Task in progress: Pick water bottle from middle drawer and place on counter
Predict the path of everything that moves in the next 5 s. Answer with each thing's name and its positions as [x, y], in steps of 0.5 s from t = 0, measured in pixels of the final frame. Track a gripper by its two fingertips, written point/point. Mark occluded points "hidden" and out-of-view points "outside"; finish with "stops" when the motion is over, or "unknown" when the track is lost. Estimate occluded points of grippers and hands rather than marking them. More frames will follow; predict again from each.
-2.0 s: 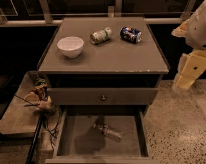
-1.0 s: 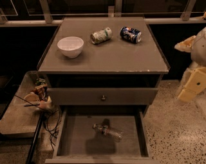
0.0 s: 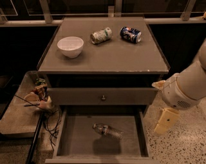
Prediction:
robot gripper with yellow fingers: [152, 85]/[156, 134] [148, 89]/[151, 137] [135, 102]/[136, 147] [130, 111]/[131, 155] [129, 115]/[128, 156] [129, 117]/[126, 154] [129, 117]/[127, 154] [126, 119]/[122, 155] [120, 121]/[115, 153] [113, 122]/[108, 152] [111, 123]/[105, 152]

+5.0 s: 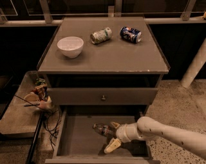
clear plastic water bottle: [109, 132] [109, 132] [109, 132] [109, 132] [109, 132] [109, 132] [108, 132] [108, 132] [110, 131] [112, 129] [116, 126]
robot gripper with yellow fingers: [111, 123]/[105, 152] [115, 119]/[109, 147] [117, 120]/[111, 148] [117, 123]/[110, 151] [116, 124]/[109, 149] [113, 125]/[107, 144] [110, 125]/[105, 139] [110, 126]/[105, 138] [112, 125]/[108, 137] [115, 123]/[112, 136] [118, 120]/[116, 133]

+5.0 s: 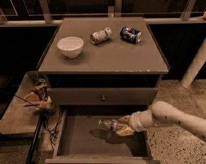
clear plastic water bottle: [116, 126] [126, 114] [132, 108] [136, 106] [140, 99] [147, 86] [157, 64] [155, 60] [148, 48] [140, 38] [128, 36]
robot gripper with yellow fingers: [118, 120]/[116, 133] [129, 108]/[126, 122] [136, 102]/[133, 116] [140, 100]/[136, 113] [145, 93]/[140, 108] [153, 80]/[145, 96] [165, 58]/[154, 76] [163, 53]/[152, 72] [155, 41]/[146, 58] [146, 32]/[137, 48] [133, 31]/[125, 45]

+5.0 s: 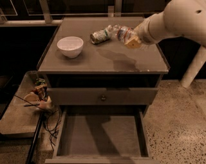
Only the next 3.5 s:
clear plastic water bottle: [128, 36] [125, 40] [122, 43] [121, 46] [122, 47] [123, 49] [123, 49] [123, 51]
robot gripper with yellow fingers: [133, 31]/[125, 45] [130, 34]/[122, 46] [126, 37]/[118, 48] [125, 40]/[116, 50] [125, 41]/[117, 52] [126, 43]/[118, 54] [127, 44]/[118, 54] [127, 40]/[115, 59]

